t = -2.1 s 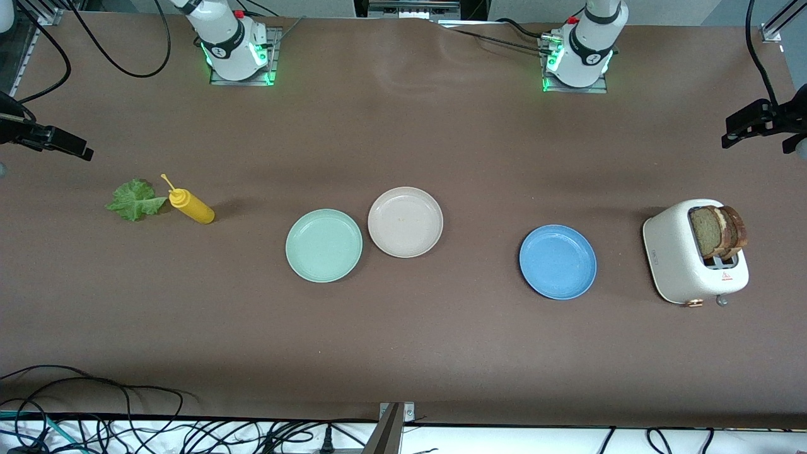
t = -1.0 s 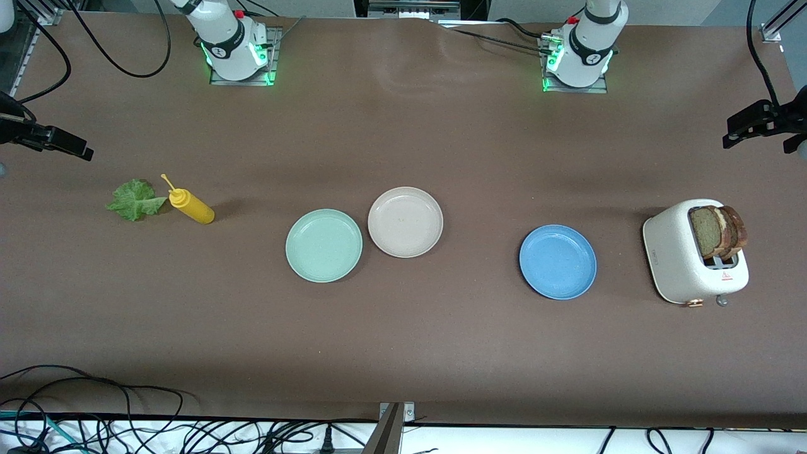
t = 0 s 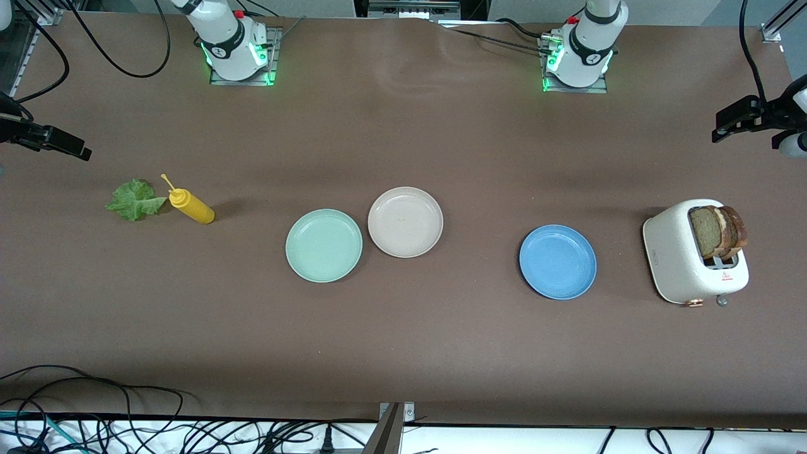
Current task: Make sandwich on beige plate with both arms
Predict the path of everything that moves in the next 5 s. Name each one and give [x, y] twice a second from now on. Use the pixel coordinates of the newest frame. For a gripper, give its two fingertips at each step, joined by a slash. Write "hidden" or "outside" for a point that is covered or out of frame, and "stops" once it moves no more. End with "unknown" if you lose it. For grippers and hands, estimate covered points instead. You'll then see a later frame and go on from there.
robot's left gripper: [716, 137]/[772, 143] [716, 137]/[771, 142] [721, 136]/[776, 141] [736, 135]/[791, 138] [722, 135]/[776, 140] [719, 136]/[773, 140] [718, 136]/[772, 140] [704, 135]/[758, 141] [706, 135]/[760, 141] [708, 135]/[762, 141] [715, 138]/[768, 142]

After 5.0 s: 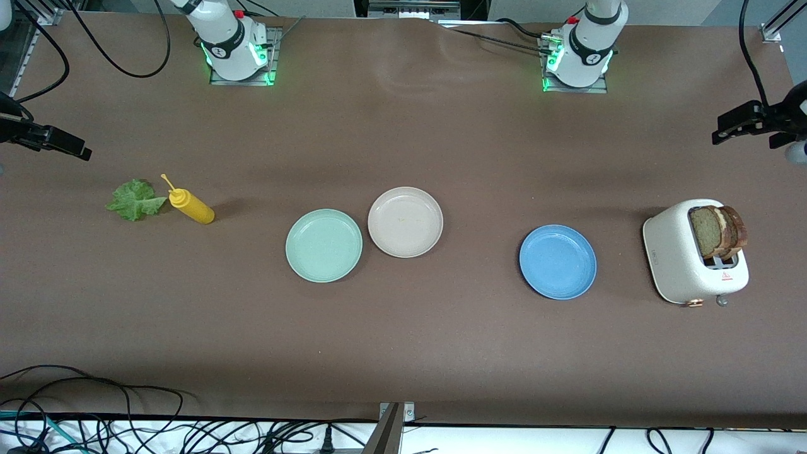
light bread slice: [707, 235] [707, 235] [707, 235] [707, 235] [707, 235] [705, 234] [705, 230] [707, 194] [653, 189] [583, 206] [513, 220]
robot's left gripper: [716, 139]/[770, 143] [729, 161]/[775, 160] [738, 193]/[784, 190] [702, 230]/[742, 228] [693, 234]/[731, 228] [698, 230]/[716, 228] [709, 220]/[714, 220] [737, 173]/[741, 172] [673, 175]/[677, 175] [605, 203]/[608, 203] [528, 217]/[531, 217]

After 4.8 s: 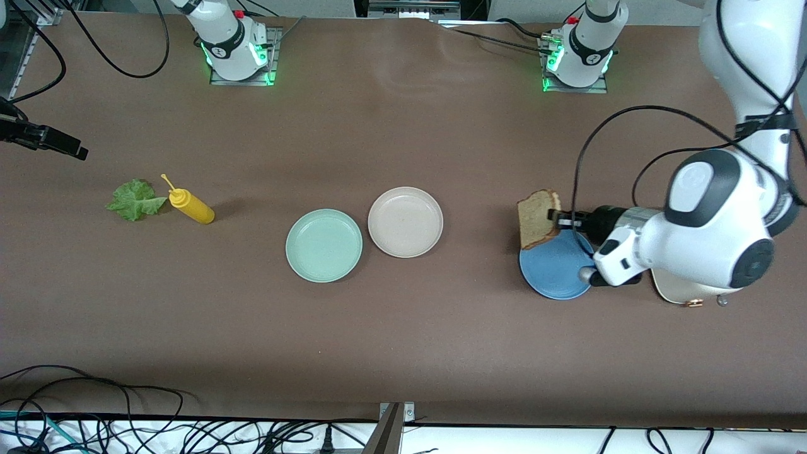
light bread slice: [538, 219] [460, 221] [401, 215] [395, 214] [399, 216] [405, 219] stops
robot's left gripper: [550, 213]/[553, 213] [462, 212]/[465, 212] [406, 212]/[409, 212] [404, 208]/[407, 208] [408, 211]/[413, 211] [434, 231]/[454, 227] [501, 262]/[530, 261] [600, 227]/[647, 232] [679, 137]/[735, 134] [719, 127]/[772, 120] [714, 123]/[768, 117]
robot's right gripper: [38, 145]/[82, 155] [37, 145]/[81, 155] [36, 145]/[81, 154] [36, 144]/[80, 154] [36, 144]/[80, 154] [36, 144]/[80, 154] [35, 144]/[79, 154] [21, 144]/[66, 155] [39, 174]/[79, 184] [74, 200]/[109, 209] [96, 197]/[129, 206]

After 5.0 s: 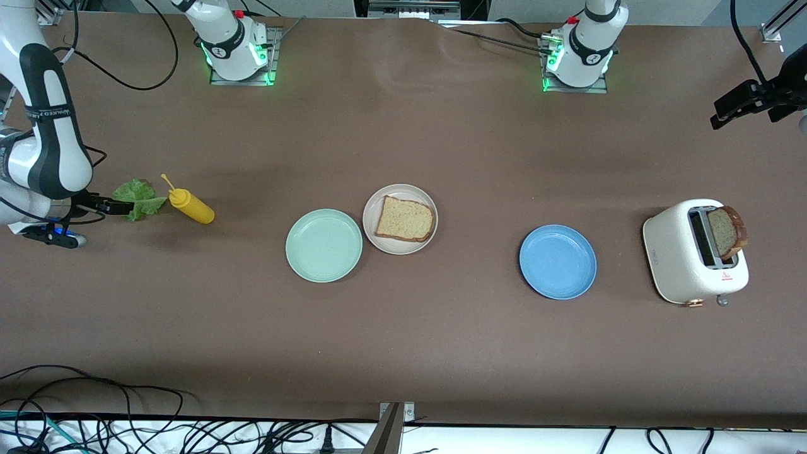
robot's right gripper: [97, 197]/[129, 206] [109, 199]/[140, 208] [117, 197]/[146, 207] [129, 197]/[141, 201] [135, 199]/[135, 200] [117, 198]/[117, 198] [120, 202]/[134, 207] [119, 197]/[147, 208] [126, 194]/[152, 205] [136, 197]/[145, 200] [139, 197]/[141, 198]

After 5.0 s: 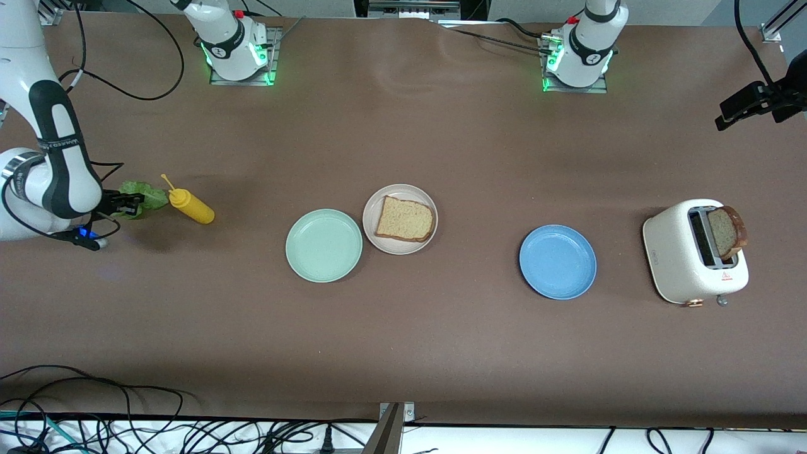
green lettuce leaf: [139, 199] [120, 198] [124, 200] [176, 208] [307, 204] [362, 217] [389, 225] [383, 219] [391, 223] [400, 226] [409, 227]
robot's right gripper: [139, 197]/[141, 197] [115, 194]/[117, 194] [116, 189]/[118, 190] [169, 197]/[171, 196] [302, 205]/[304, 204] [379, 217]/[381, 216] [389, 206]/[391, 205] [384, 197]/[385, 196] [389, 207]/[390, 206] [397, 211]/[398, 209] [394, 215]/[404, 203]

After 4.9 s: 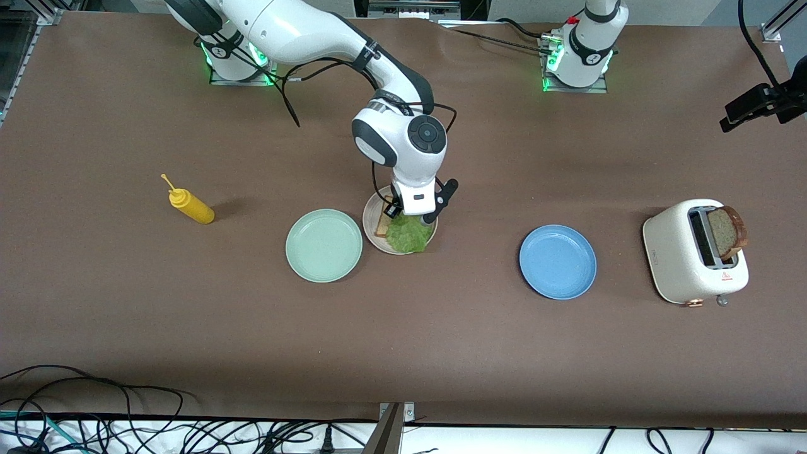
dark-crusted bread slice: [725, 235] [725, 235] [725, 235] [725, 235] [725, 235] [725, 235] [725, 234] [725, 233] [732, 226] [759, 190] [735, 187]
robot's left gripper: [724, 126]/[777, 118] [724, 126]/[777, 118] [726, 128]/[779, 119] [729, 161]/[783, 149] [752, 187]/[802, 174] [729, 229]/[771, 222] [723, 237]/[764, 230] [725, 232]/[741, 230] [738, 219]/[743, 218] [779, 176]/[783, 175] [761, 175]/[766, 175]
robot's right gripper: [395, 214]/[403, 204] [386, 219]/[406, 194] [318, 218]/[352, 195] [172, 212]/[219, 200] [85, 192]/[134, 188] [84, 193]/[113, 178] [124, 194]/[134, 165] [149, 198]/[153, 165] [169, 205]/[172, 172] [180, 218]/[184, 186] [193, 221]/[196, 189]

